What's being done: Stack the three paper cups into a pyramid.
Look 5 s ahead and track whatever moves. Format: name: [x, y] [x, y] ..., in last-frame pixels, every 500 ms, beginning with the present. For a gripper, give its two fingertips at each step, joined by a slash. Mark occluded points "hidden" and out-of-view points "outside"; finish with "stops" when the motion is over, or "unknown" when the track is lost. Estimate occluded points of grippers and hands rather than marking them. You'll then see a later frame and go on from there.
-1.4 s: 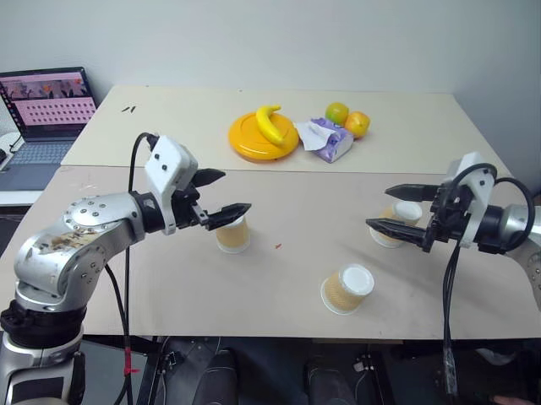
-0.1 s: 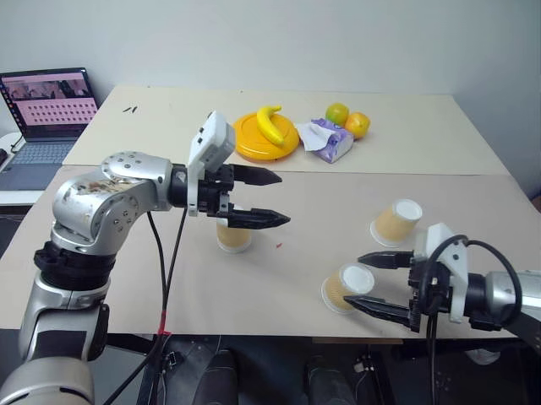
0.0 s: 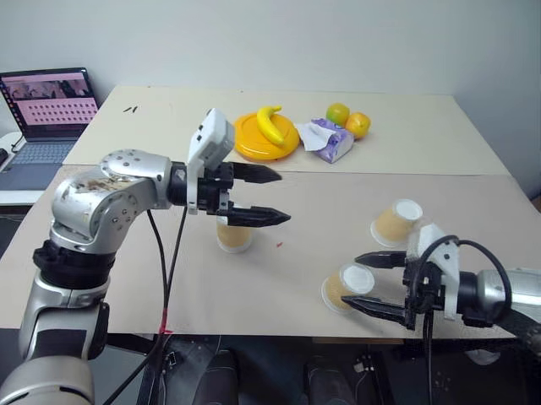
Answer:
brown paper cup: [347, 289] [347, 288] [347, 287] [347, 278] [317, 236] [298, 230] stops
left gripper: [282, 178]/[292, 217] [280, 175]/[290, 214] [278, 172]/[289, 210] [277, 170]/[288, 208] [266, 170]/[280, 208] [252, 179]/[270, 217] [258, 175]/[276, 213] [267, 171]/[283, 209] [274, 166]/[289, 204] [268, 160]/[284, 200] [261, 158]/[280, 199]
right gripper: [354, 259]/[341, 298] [355, 260]/[342, 295] [356, 260]/[343, 293] [357, 253]/[343, 283] [324, 213]/[312, 240] [303, 206]/[292, 234] [312, 188]/[302, 221] [412, 177]/[387, 205] [443, 200]/[415, 219] [426, 200]/[401, 217] [413, 196]/[389, 214]

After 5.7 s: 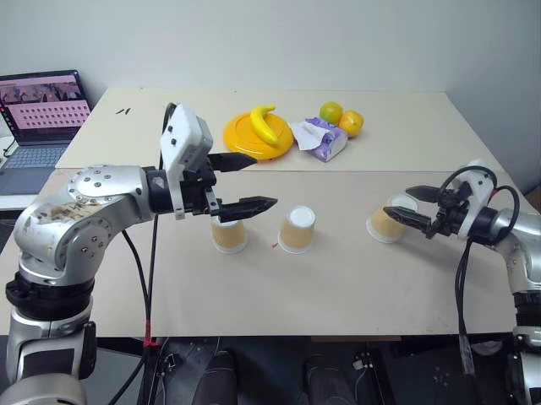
brown paper cup: [298, 230] [298, 230] [298, 230] [298, 230] [298, 230] [298, 230] [292, 230] [286, 231] stops
brown paper cup: [391, 219] [391, 216] [390, 217] [391, 219] [390, 218] [383, 209] [348, 217] [324, 230] stops
left gripper: [258, 161]/[278, 200] [258, 159]/[279, 199] [258, 160]/[279, 200] [259, 161]/[280, 200] [258, 163]/[279, 202] [253, 167]/[273, 207] [243, 167]/[264, 205] [236, 165]/[259, 203] [221, 176]/[245, 211] [197, 193]/[224, 225] [159, 228]/[192, 251]
right gripper: [405, 190]/[383, 208] [404, 188]/[382, 206] [404, 192]/[381, 211] [406, 198]/[381, 217] [406, 201]/[381, 220] [402, 191]/[377, 208] [362, 197]/[342, 219] [337, 205]/[322, 228] [352, 180]/[341, 206] [362, 162]/[357, 191] [358, 164]/[363, 197]

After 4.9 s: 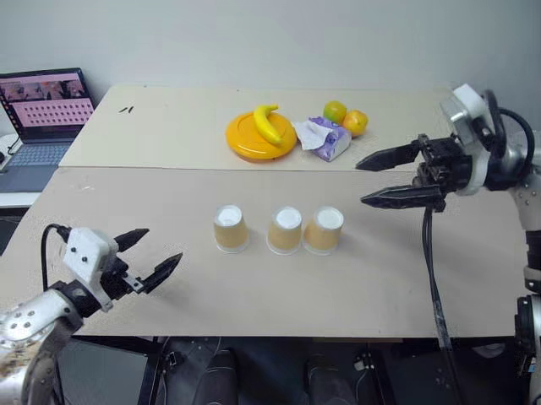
brown paper cup: [232, 229] [232, 229] [232, 228] [230, 219] [250, 191] [294, 169] [313, 180] [320, 190] [318, 197] stops
left gripper: [150, 230]/[183, 253] [198, 221]/[227, 242] [222, 210]/[247, 229] [231, 189]/[250, 206] [258, 157]/[274, 177] [312, 133]/[324, 157] [333, 149]/[343, 174] [343, 160]/[352, 189] [341, 164]/[352, 200] [342, 159]/[354, 197] [336, 110]/[354, 148]
right gripper: [355, 167]/[360, 200] [369, 150]/[376, 187] [390, 152]/[396, 191] [399, 159]/[402, 198] [394, 178]/[393, 216] [390, 203]/[383, 241] [395, 206]/[383, 243] [396, 205]/[382, 240] [399, 202]/[383, 237] [399, 199]/[382, 233] [395, 195]/[379, 230]

